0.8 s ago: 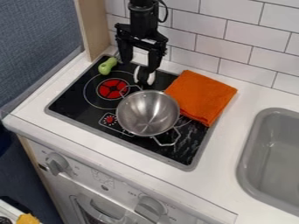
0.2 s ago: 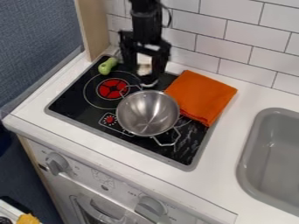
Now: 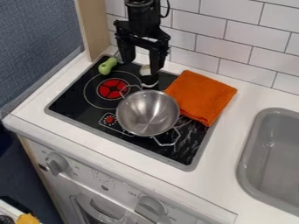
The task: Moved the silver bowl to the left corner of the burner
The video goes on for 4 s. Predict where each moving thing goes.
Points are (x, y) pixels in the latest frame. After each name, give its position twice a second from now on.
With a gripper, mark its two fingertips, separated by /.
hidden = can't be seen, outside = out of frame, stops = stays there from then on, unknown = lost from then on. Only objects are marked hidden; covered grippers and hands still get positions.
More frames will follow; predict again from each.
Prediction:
silver bowl: (148, 114) (148, 114) (147, 115) (148, 116) (150, 118) (131, 111) (86, 84) (79, 90) (87, 93)
black robot gripper: (128, 63)/(154, 74) (114, 96)/(139, 110) (107, 118)/(132, 132) (112, 122)/(136, 133) (119, 119)/(131, 125) (102, 108)/(107, 110) (54, 82)/(61, 86) (49, 89)/(56, 92) (57, 98)/(74, 99)

